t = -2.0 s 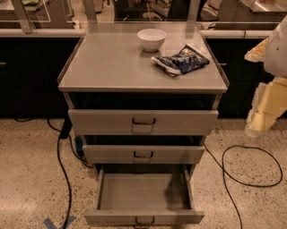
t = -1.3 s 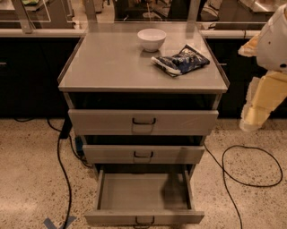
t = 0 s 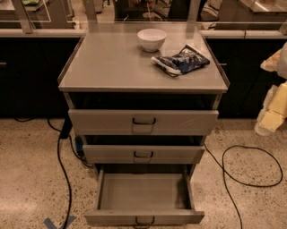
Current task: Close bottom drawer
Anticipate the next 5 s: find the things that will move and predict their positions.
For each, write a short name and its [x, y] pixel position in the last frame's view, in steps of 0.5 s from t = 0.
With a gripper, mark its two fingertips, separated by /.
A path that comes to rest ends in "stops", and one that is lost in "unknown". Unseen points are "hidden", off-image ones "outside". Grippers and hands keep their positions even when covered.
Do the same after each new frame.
robot gripper with yellow fingers: [262, 132]/[262, 66] [273, 136]/[278, 75] [277, 136]/[284, 82] [281, 136]/[285, 88] [284, 138]/[285, 96] [285, 134]/[285, 101] outside outside [275, 153]/[285, 145] [267, 161]/[283, 156] [260, 169]/[278, 167]

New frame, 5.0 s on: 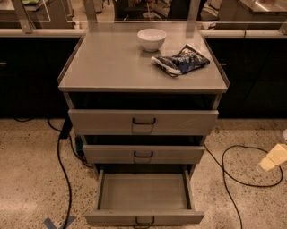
robot gripper with yellow fingers: [260, 169]/[278, 167] [258, 172]/[276, 170] [255, 179]/[272, 178] [250, 188]/[267, 185] [248, 194]/[264, 189] [247, 200]/[262, 194] [247, 204]/[261, 198] [244, 214]/[259, 208] [241, 220]/[256, 217] [237, 227]/[252, 226] [235, 227]/[249, 227]

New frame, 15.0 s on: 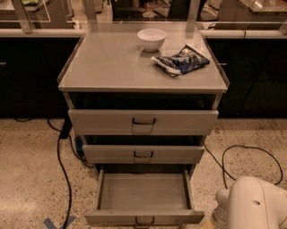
gray drawer with black handle: [144, 196] [144, 196] [144, 196] [144, 195] [144, 192] [144, 188] [144, 185] [144, 183] [144, 182] [144, 180] [144, 178]
robot gripper with yellow fingers: [198, 227]/[215, 227] [197, 227]/[214, 227] [196, 227]/[213, 227] [195, 224]/[213, 227] [194, 220]/[212, 225] [192, 212]/[211, 218] [191, 205]/[210, 212] [190, 203]/[210, 210] [189, 200]/[210, 207] [189, 193]/[212, 202] [188, 187]/[214, 197]

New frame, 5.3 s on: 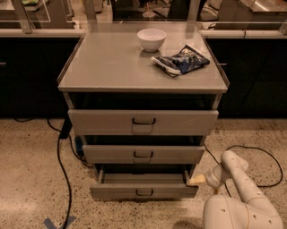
robot gripper with yellow fingers: [187, 182]/[216, 193] [189, 184]/[216, 195] [188, 187]/[213, 196] [185, 190]/[208, 197] [182, 192]/[202, 198] [183, 193]/[202, 199] [183, 196]/[203, 202] [182, 200]/[203, 207] [182, 197]/[203, 205] [183, 191]/[204, 200] [183, 185]/[205, 195]

